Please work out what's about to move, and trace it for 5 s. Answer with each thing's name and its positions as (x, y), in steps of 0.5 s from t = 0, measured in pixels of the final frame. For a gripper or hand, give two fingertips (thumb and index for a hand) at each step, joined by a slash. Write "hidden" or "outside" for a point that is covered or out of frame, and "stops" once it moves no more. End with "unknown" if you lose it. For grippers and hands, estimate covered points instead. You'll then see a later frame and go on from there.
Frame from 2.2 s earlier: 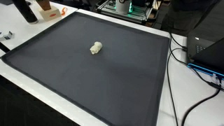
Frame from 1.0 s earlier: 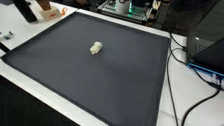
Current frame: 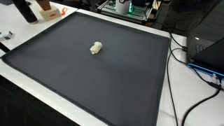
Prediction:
wooden dough roller: hidden hidden hidden hidden hidden (83, 12) (84, 18) (86, 29) (88, 40) (91, 43) (94, 42)
black robot gripper: outside outside outside outside outside outside outside outside (77, 25)/(80, 24) (79, 27)/(82, 26) (82, 27)/(86, 26)
human hand: outside outside (171, 8)/(172, 11) (213, 19)/(215, 21) outside outside outside outside outside outside outside

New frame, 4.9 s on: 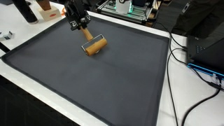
wooden dough roller: (93, 42) (99, 42) (100, 44) (101, 46) (100, 46) (95, 43) (89, 38) (83, 33) (82, 30) (81, 28) (83, 28)
black robot gripper: (81, 27)/(84, 26) (86, 29)/(89, 28) (87, 30)/(90, 30) (87, 32)/(91, 32) (86, 32)/(88, 32) (83, 29)/(84, 29) (79, 24)/(79, 23) (77, 19)/(76, 18) (77, 18)/(77, 17) (77, 17)/(78, 16) (80, 19)/(80, 20)

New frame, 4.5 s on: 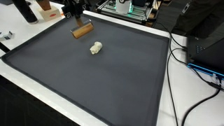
wooden dough roller: (81, 28) (82, 28) (84, 29) (85, 29) (85, 29) (84, 28) (83, 29) (81, 30) (79, 30) (77, 31) (80, 29)
black robot gripper: (77, 16)/(77, 16) (79, 19)/(80, 20) (82, 21)/(83, 24) (84, 24)/(85, 27) (85, 26)/(86, 30) (85, 27)/(86, 32) (84, 29)/(86, 33) (84, 30)/(85, 34) (81, 29)/(84, 33) (77, 24)/(81, 28) (77, 19)/(81, 20)

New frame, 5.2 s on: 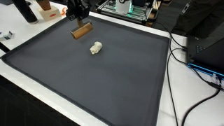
wooden dough roller: (81, 28) (86, 30) (91, 32) (95, 34) (96, 36) (98, 38) (99, 40) (100, 44) (101, 44) (101, 45) (97, 45)
black robot gripper: (77, 17)/(81, 17) (81, 17)/(85, 16) (85, 16)/(90, 16) (88, 17)/(94, 17) (90, 21)/(96, 20) (92, 24)/(97, 23) (93, 28)/(99, 27) (94, 33)/(100, 32) (94, 34)/(100, 33) (94, 35)/(100, 34) (90, 35)/(96, 34)

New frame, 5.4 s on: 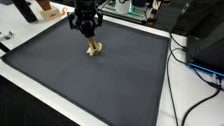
wooden dough roller: (93, 45) (91, 47) (92, 47) (92, 47) (92, 46) (92, 44) (89, 33) (84, 22) (85, 23) (87, 24) (90, 26)
black robot gripper: (86, 35)/(92, 34) (84, 36)/(90, 35) (85, 36)/(91, 35) (86, 36)/(92, 34) (86, 35)/(92, 34) (85, 31)/(92, 30) (82, 19)/(89, 18) outside (76, 1)/(82, 0) (75, 4)/(81, 3) (74, 9)/(79, 7)

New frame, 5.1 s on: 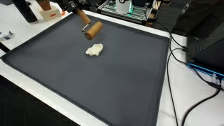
wooden dough roller: (91, 27) (95, 31) (98, 36) (98, 41) (97, 46) (96, 49) (95, 49) (94, 47) (91, 42) (86, 34) (83, 30)
black robot gripper: (74, 10)/(79, 7) (78, 15)/(82, 12) (81, 21)/(85, 19) (83, 27)/(86, 26) (83, 33)/(87, 31) (83, 36)/(86, 34) (83, 36)/(86, 35) (82, 33)/(84, 33) (80, 28)/(81, 28) (77, 21)/(77, 20) (76, 17)/(75, 16)

